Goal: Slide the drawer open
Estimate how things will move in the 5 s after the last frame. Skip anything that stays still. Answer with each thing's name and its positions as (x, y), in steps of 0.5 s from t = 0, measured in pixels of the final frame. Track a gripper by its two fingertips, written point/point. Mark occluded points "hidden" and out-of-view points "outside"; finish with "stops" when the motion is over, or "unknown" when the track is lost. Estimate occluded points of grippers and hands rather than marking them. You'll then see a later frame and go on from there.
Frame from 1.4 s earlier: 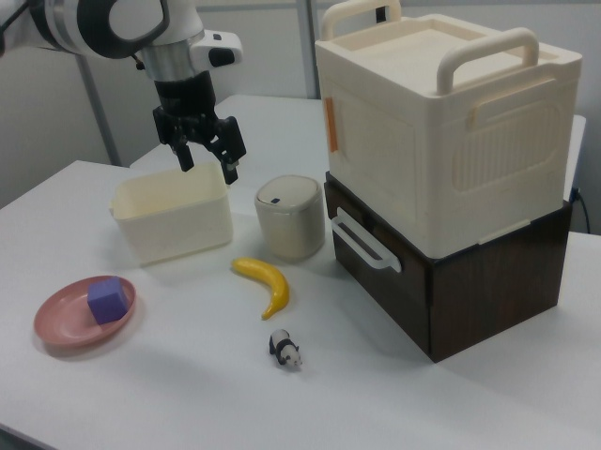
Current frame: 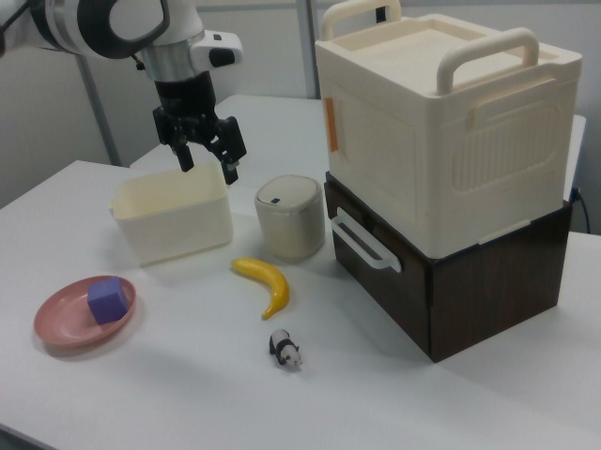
dark wooden drawer with white handle: (392, 239) (392, 239) (392, 239) (392, 239) (392, 239) (392, 239) (391, 239) (388, 241) (385, 242) (379, 245) (370, 248)
gripper: (232, 181)/(191, 170) (230, 181)/(190, 170) (229, 181)/(188, 170) (250, 191)/(198, 195) (312, 221)/(262, 235) (342, 227)/(296, 250) (354, 240)/(310, 264) (362, 243)/(318, 267) (355, 245)/(311, 267) (340, 251)/(295, 271) (318, 248)/(272, 267)

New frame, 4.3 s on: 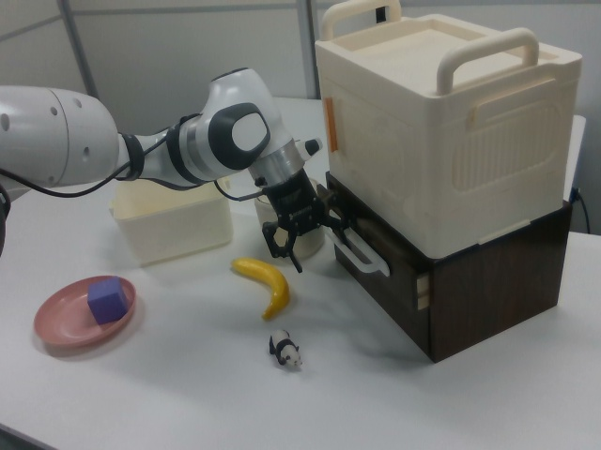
dark wooden drawer with white handle: (383, 243) (374, 246) (365, 250) (360, 252) stops
gripper: (348, 249)/(303, 270) (326, 249)/(281, 269) (313, 248)/(267, 267) (296, 249)/(249, 265) (274, 199)/(229, 198) (245, 181)/(209, 173) (230, 176)/(199, 163) (236, 169)/(208, 148) (241, 167)/(209, 147) (238, 169)/(203, 151) (223, 175)/(186, 158)

